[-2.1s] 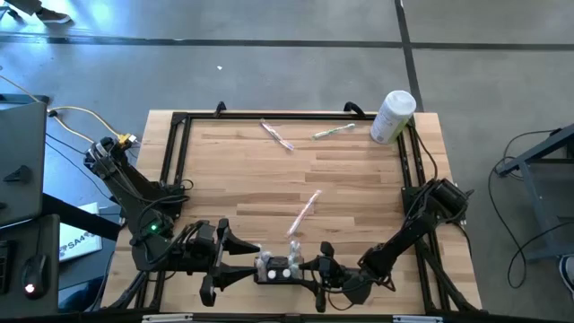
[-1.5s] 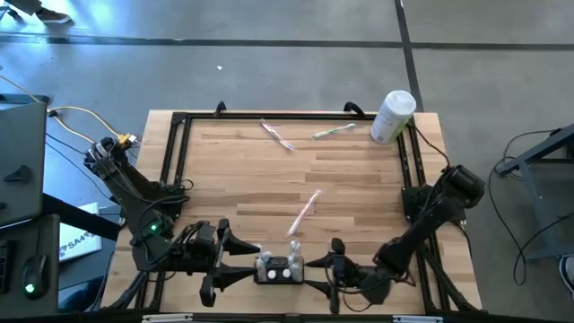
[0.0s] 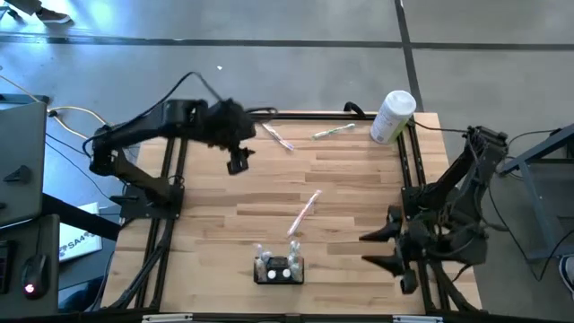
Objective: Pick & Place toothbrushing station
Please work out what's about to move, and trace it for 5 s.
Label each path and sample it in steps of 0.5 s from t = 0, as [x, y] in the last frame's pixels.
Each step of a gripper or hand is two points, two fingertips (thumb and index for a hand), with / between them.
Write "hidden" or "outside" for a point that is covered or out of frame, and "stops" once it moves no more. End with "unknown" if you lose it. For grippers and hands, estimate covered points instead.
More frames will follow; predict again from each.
wrapped pink and purple toothbrush: [277, 135] [277, 135] [277, 135] [277, 135] [277, 135] [277, 135] [277, 136] [273, 140] [268, 147] [263, 161] [255, 187]
hand on the left: outside outside outside [253, 311]/[254, 301] [265, 311]/[262, 301] [266, 312]/[263, 302] [267, 313]/[265, 302] outside outside outside outside
robot's left gripper: [251, 137]/[255, 152] [262, 125]/[258, 138] [270, 123]/[265, 135] [274, 131]/[272, 142] [281, 134]/[279, 146] [286, 136]/[284, 148] [282, 145]/[280, 155] [278, 150]/[278, 150] [283, 144]/[283, 144] [278, 140]/[278, 140] [255, 225]/[255, 225]
robot's right gripper: [362, 258]/[359, 242] [366, 228]/[367, 212] [357, 215]/[359, 201] [344, 210]/[346, 197] [338, 209]/[339, 195] [337, 209]/[339, 197] [337, 209]/[339, 197] [337, 211]/[339, 199] [339, 227]/[338, 214] [351, 248]/[347, 233] [354, 255]/[349, 239]

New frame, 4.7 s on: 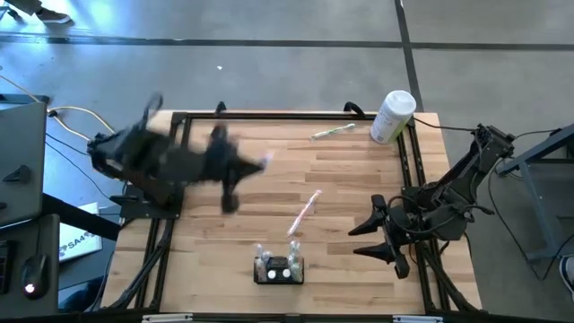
wrapped pink and purple toothbrush: [261, 166] [252, 201] [242, 237] [245, 248] [236, 236] [213, 204] [196, 184] [202, 204] [213, 232] [233, 249] [241, 255]
robot's left gripper: [265, 165]/[265, 165] [242, 238]/[242, 239] [242, 238]/[242, 238] [248, 245]/[248, 245] [242, 236]/[242, 236] [218, 205]/[218, 205] [199, 186]/[199, 186] [203, 190]/[203, 190] [206, 235]/[206, 235] [235, 253]/[235, 254] [241, 260]/[241, 260]
robot's right gripper: [353, 251]/[348, 235] [356, 258]/[350, 242] [356, 258]/[350, 242] [357, 258]/[350, 242] [355, 256]/[349, 240] [355, 254]/[349, 239] [350, 247]/[345, 232] [346, 240]/[342, 225] [344, 238]/[339, 224] [345, 241]/[340, 227] [346, 244]/[341, 230]

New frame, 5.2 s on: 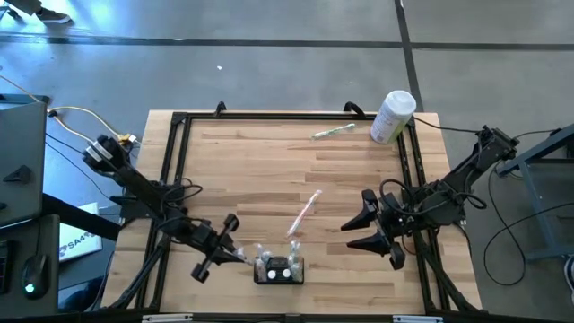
wrapped pink and purple toothbrush: [244, 257] [252, 257] [255, 257] [257, 257] [259, 261] [261, 265] stops
robot's left gripper: [244, 262]/[244, 262] [254, 257]/[254, 257] [255, 259]/[255, 259] [255, 259]/[255, 260] [258, 262]/[258, 262] [260, 265]/[260, 265] [262, 266]/[262, 266] [263, 267]/[263, 267] [264, 264]/[263, 267] [265, 262]/[264, 265] [267, 258]/[264, 264]

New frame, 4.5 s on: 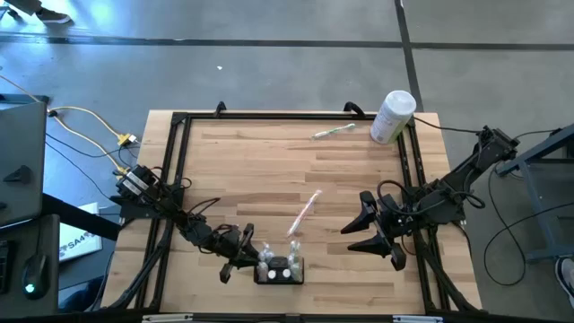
robot's left gripper: [265, 262]/[264, 265] [267, 258]/[264, 264] [266, 256]/[262, 265] [259, 248]/[252, 259] [238, 216]/[231, 228] [234, 192]/[228, 202] [224, 179]/[221, 188] [226, 183]/[224, 191] [225, 175]/[224, 183] stops
robot's right gripper: [347, 248]/[341, 233] [347, 248]/[341, 233] [347, 248]/[341, 233] [347, 248]/[341, 233] [340, 222]/[337, 208] [331, 174]/[333, 163] [325, 131]/[332, 123] [317, 123]/[324, 117] [323, 126]/[329, 119] [326, 134]/[330, 126] [333, 144]/[337, 136]

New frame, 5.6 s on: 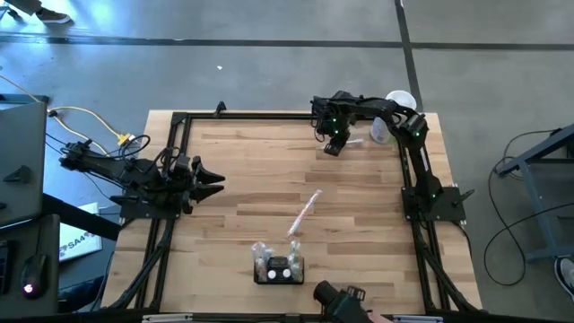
wrapped green toothbrush: [340, 144] [336, 148] [336, 150] [336, 151] [336, 151] [338, 152] [342, 153] [330, 143] [312, 155] [296, 186] [295, 202]
hand on the right: [370, 318]/[369, 311] [364, 319]/[370, 316] [362, 318]/[365, 312] [359, 317]/[360, 310] [357, 320]/[358, 314] outside outside outside outside outside outside
robot's left gripper: [226, 178]/[225, 187] [226, 182]/[225, 190] [226, 184]/[225, 193] [227, 184]/[225, 193] [227, 185]/[225, 193] [227, 184]/[225, 193] [227, 184]/[226, 193] [228, 182]/[226, 190] [240, 185]/[235, 191] [265, 200]/[254, 216] [286, 177]/[275, 189]
robot's right gripper: [340, 150]/[340, 150] [334, 155]/[336, 151] [335, 151]/[337, 145] [331, 151]/[332, 144] [329, 156]/[330, 150] [329, 158]/[330, 155] [334, 153]/[334, 152] [325, 129]/[325, 128] [309, 157]/[309, 156] [289, 192]/[289, 192] [288, 210]/[288, 209]

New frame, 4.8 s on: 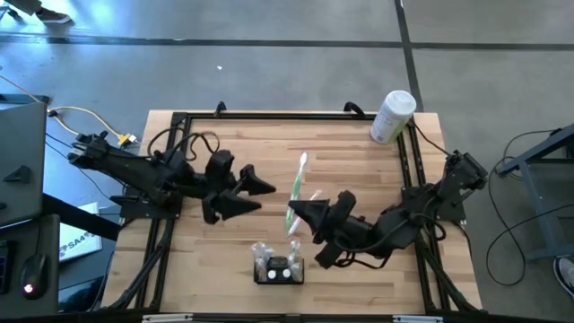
wrapped green toothbrush: [295, 194] [294, 215] [295, 219] [297, 218] [296, 217] [297, 214] [290, 219] [270, 240] [249, 262] [245, 271] [253, 271]
robot's left gripper: [277, 190]/[263, 206] [303, 185]/[296, 191] [309, 192]/[304, 197] [308, 196]/[305, 200] [306, 199]/[306, 200] [307, 199]/[306, 199] [303, 199]/[303, 199] [274, 242]/[274, 243] [247, 273]/[248, 274] [251, 267]/[252, 268] [257, 270]/[257, 271]
robot's right gripper: [290, 203]/[290, 203] [289, 224]/[289, 223] [291, 230]/[291, 229] [293, 230]/[293, 230] [292, 228]/[292, 228] [295, 222]/[295, 214] [315, 219]/[320, 206] [356, 200]/[368, 182] [362, 197]/[376, 178] [362, 198]/[376, 178] [359, 204]/[371, 184]

